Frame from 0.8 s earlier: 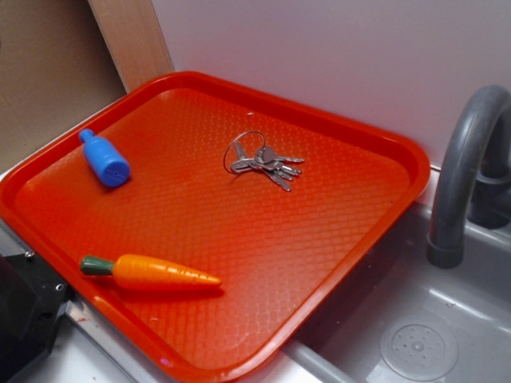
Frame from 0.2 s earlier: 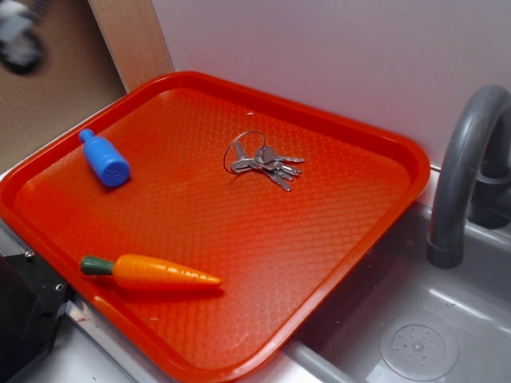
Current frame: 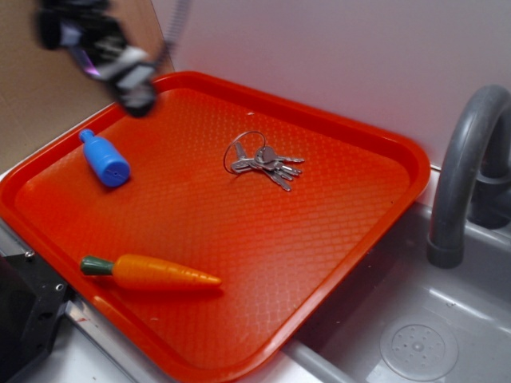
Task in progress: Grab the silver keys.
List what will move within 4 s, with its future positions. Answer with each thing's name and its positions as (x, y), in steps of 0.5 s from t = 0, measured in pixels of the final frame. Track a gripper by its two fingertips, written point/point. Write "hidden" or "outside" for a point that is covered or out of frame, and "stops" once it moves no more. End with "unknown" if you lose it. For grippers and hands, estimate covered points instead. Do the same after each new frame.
silver keys on a ring: (264, 162) (264, 162) (264, 162) (264, 162) (264, 162) (265, 163) (269, 165) (253, 146) (174, 60)
robot's right gripper: (110, 74)/(140, 99) (265, 144)/(315, 173) (276, 119)/(327, 146) (236, 70)/(284, 88) (228, 98)/(271, 121) (242, 136)/(283, 162) (254, 163)/(273, 174) (245, 149)/(257, 156) (161, 36)/(174, 38)

